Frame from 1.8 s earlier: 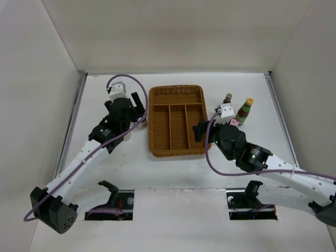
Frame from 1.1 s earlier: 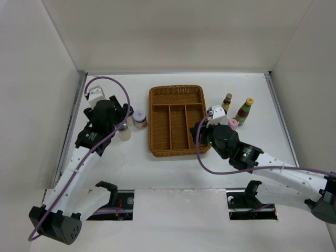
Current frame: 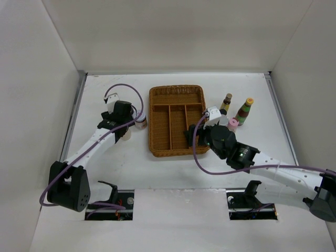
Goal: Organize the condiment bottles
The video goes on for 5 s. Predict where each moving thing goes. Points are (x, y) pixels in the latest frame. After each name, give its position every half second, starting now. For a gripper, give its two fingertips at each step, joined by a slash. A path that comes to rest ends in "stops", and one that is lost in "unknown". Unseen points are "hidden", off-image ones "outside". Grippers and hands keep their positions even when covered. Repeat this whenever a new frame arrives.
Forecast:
glass grinder with dark shiny lid: (124, 131) hidden (163, 91) (162, 92) (162, 93) hidden (162, 93) stops
blue-label shaker with silver lid: (219, 126) (219, 126) hidden hidden (219, 126) (219, 126) (219, 126) (217, 115) (192, 97) (179, 93) (178, 93)
robot's left gripper: (115, 125)/(127, 121) (110, 124)/(123, 119) (145, 86)/(158, 82) (154, 86)/(166, 84) (155, 89)/(166, 88) (155, 87)/(172, 86) (150, 78)/(169, 75) (130, 108)/(147, 104) (127, 120)/(143, 114) (123, 119)/(139, 113) (123, 120)/(139, 114)
robot's right gripper: (184, 131)/(200, 125) (184, 132)/(200, 126) (192, 126)/(204, 123) (193, 126)/(206, 123) (197, 122)/(213, 120) (214, 118)/(232, 121) (213, 118)/(229, 120) (215, 112)/(228, 113) (184, 81)/(197, 80) (175, 88)/(186, 86) (170, 88)/(186, 86)

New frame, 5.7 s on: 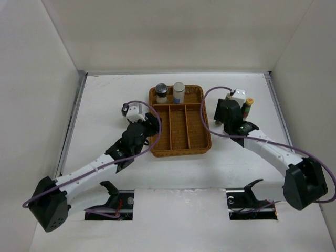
pink-capped spice jar: (231, 128) (231, 128) (232, 123) (214, 100) (194, 95) stops
white bottle with black cap: (128, 114) (128, 114) (128, 114) (128, 114) hidden hidden hidden hidden hidden (151, 106) hidden
robot's left gripper: (150, 119)/(160, 118) (160, 121)/(170, 121) (160, 120)/(171, 120) (148, 114)/(160, 112) (137, 115)/(149, 111) (126, 114)/(141, 107) (119, 112)/(133, 104) (120, 112)/(134, 105) (120, 112)/(131, 107) (134, 95)/(147, 91) (156, 109)/(168, 108)
robot's right gripper: (220, 110)/(234, 113) (229, 115)/(244, 120) (232, 118)/(241, 122) (213, 89)/(223, 91) (189, 85)/(198, 85) (190, 89)/(199, 89) (188, 83)/(204, 83) (186, 93)/(203, 92) (189, 90)/(207, 90) (199, 97)/(215, 97) (212, 109)/(219, 110)

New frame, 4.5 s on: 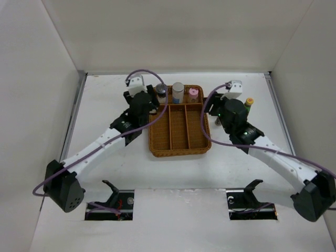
white bottle with black cap: (151, 106) hidden hidden (162, 113) (162, 113) (162, 113) (162, 113) hidden (162, 113) stops
short jar with white lid: hidden (140, 120) (140, 120) hidden (140, 120) hidden (151, 128) hidden (162, 132) stops
robot's left gripper: (140, 97)/(153, 94) (156, 110)/(168, 109) (154, 106)/(170, 104) (127, 101)/(144, 95) (132, 117)/(146, 113) (129, 120)/(141, 117) (149, 126)/(162, 126) (156, 128)/(168, 128) (152, 125)/(168, 125) (147, 119)/(165, 118) (127, 121)/(144, 115)
robot's right gripper: (204, 98)/(215, 98) (212, 109)/(219, 110) (211, 109)/(219, 110) (209, 109)/(218, 110) (203, 111)/(217, 112) (203, 112)/(217, 112) (209, 111)/(217, 111) (215, 111)/(231, 115) (216, 111)/(228, 114) (219, 107)/(227, 109) (182, 97)/(191, 97)

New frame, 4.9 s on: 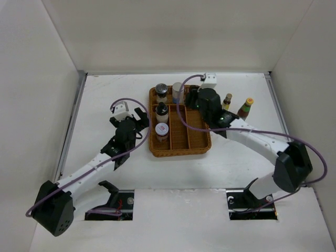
small yellow-label bottle: (225, 104) (225, 104) (225, 104) (225, 104) (225, 104) (225, 104) (219, 101) (187, 117) (178, 128) stops
robot's right gripper: (187, 95)/(195, 95) (174, 107)/(182, 106) (173, 109)/(184, 107) (183, 96)/(196, 96) (222, 90)/(235, 93) (225, 96)/(231, 98) (224, 94)/(230, 95) (182, 113)/(189, 111) (175, 122)/(181, 120) (174, 116)/(188, 113) (239, 91)/(257, 98)

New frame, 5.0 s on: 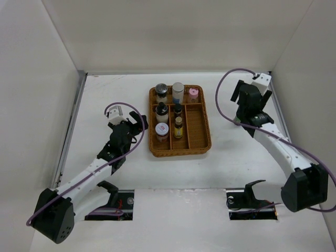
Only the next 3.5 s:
green-label sauce bottle with yellow cap: (243, 112) (243, 112) (239, 110) (219, 101) (196, 105) (194, 107) stops
robot's left gripper: (130, 122)/(145, 115) (131, 122)/(145, 116) (131, 122)/(146, 116) (130, 122)/(145, 116) (125, 121)/(140, 113) (123, 124)/(139, 115) (123, 125)/(139, 117) (125, 127)/(141, 119)
robot's right gripper: (240, 92)/(258, 99) (245, 99)/(256, 103) (245, 100)/(253, 102) (218, 90)/(226, 90) (195, 96)/(202, 96) (189, 94)/(201, 93) (201, 88)/(220, 89) (235, 113)/(239, 115)

